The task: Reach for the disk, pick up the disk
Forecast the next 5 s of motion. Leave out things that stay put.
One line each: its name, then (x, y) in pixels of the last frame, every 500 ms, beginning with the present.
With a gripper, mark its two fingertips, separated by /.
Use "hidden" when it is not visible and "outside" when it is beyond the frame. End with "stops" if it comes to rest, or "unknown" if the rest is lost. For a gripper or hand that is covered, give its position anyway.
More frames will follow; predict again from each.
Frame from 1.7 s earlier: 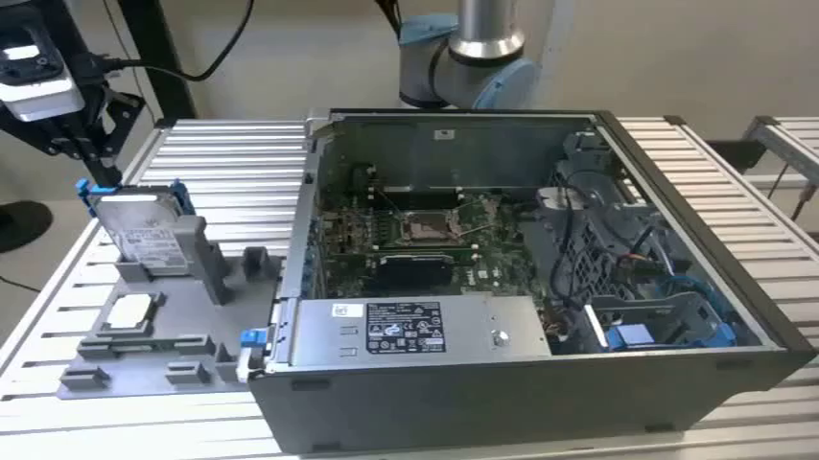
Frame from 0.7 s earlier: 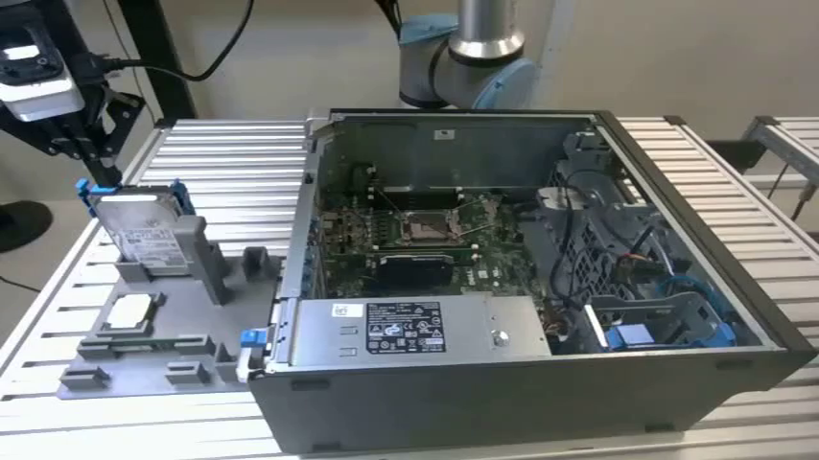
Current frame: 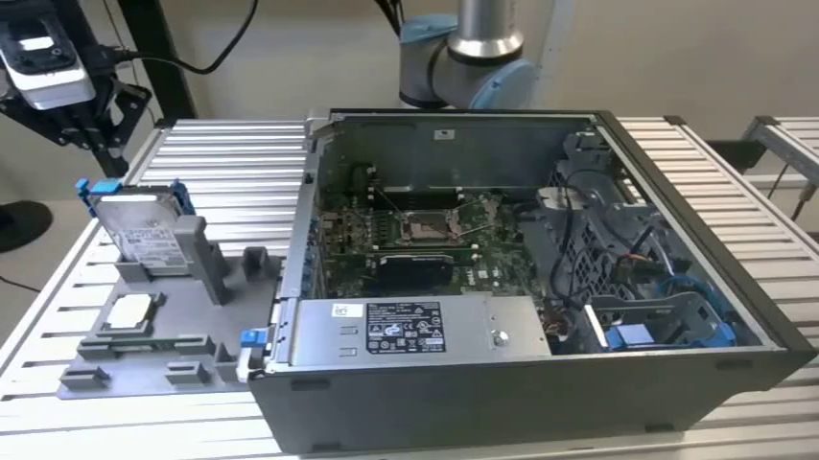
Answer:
gripper: (123, 177)/(123, 177) (129, 167)/(129, 167) (117, 169)/(117, 169) (107, 170)/(107, 170) (98, 172)/(98, 172) stops

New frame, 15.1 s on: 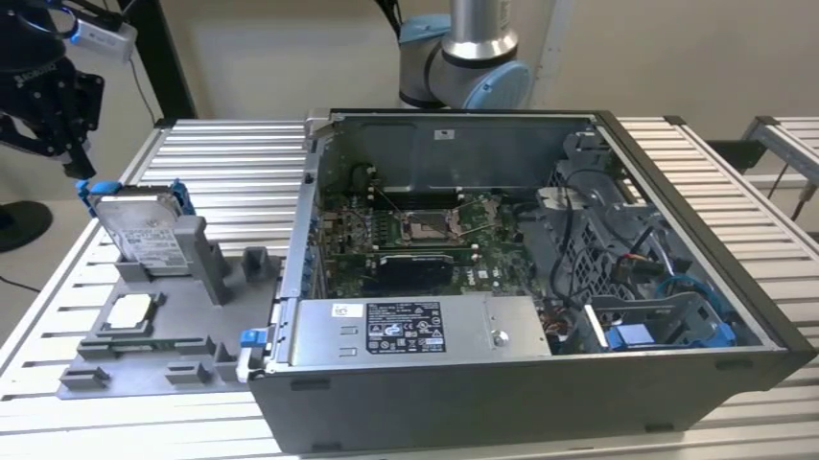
gripper: (85, 179)/(85, 179) (86, 180)/(86, 180) (91, 180)/(91, 180) (96, 180)/(96, 180) (96, 180)/(96, 180) (98, 182)/(98, 182) (102, 180)/(102, 180) (95, 180)/(95, 180) (95, 179)/(95, 179) (112, 146)/(64, 196) (112, 146)/(64, 196)

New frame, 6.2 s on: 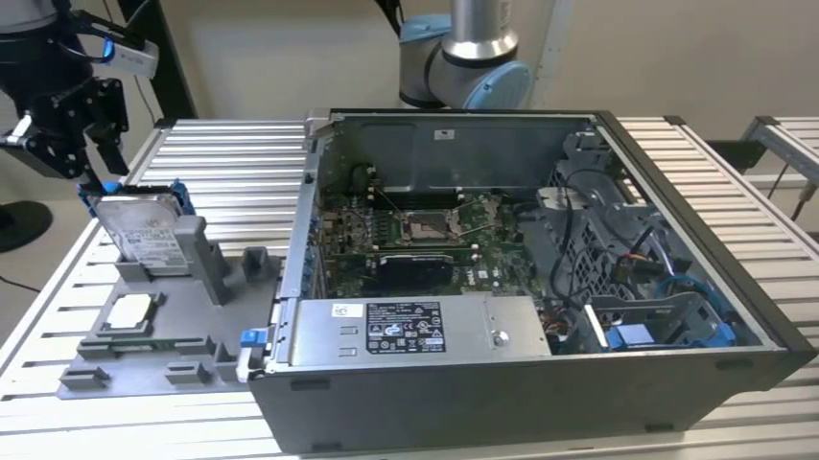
gripper: (127, 154)/(82, 204) (130, 160)/(88, 209) (131, 165)/(92, 215) (132, 171)/(94, 220) (133, 177)/(96, 227) (133, 185)/(96, 235) (135, 192)/(98, 242) (138, 196)/(102, 247) stops

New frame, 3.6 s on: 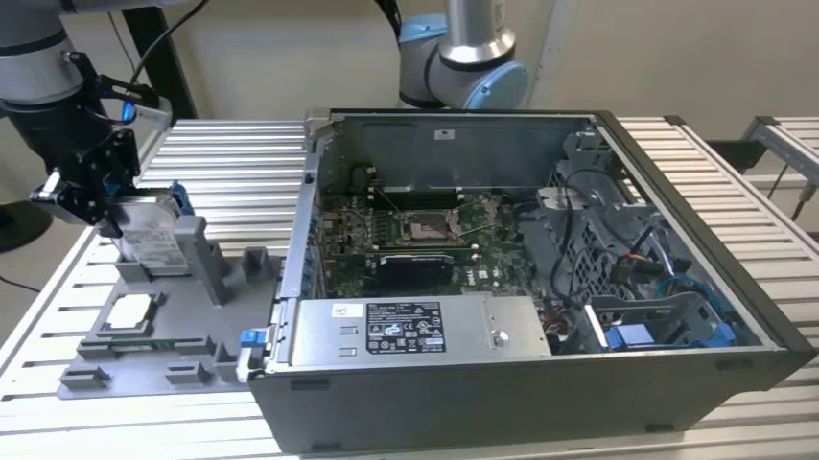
gripper: (138, 196)/(102, 247) (139, 197)/(103, 248) (139, 197)/(103, 248) (141, 201)/(106, 252) (144, 203)/(109, 253) (145, 203)/(111, 253) (146, 203)/(112, 253) (134, 234)/(134, 234) stops

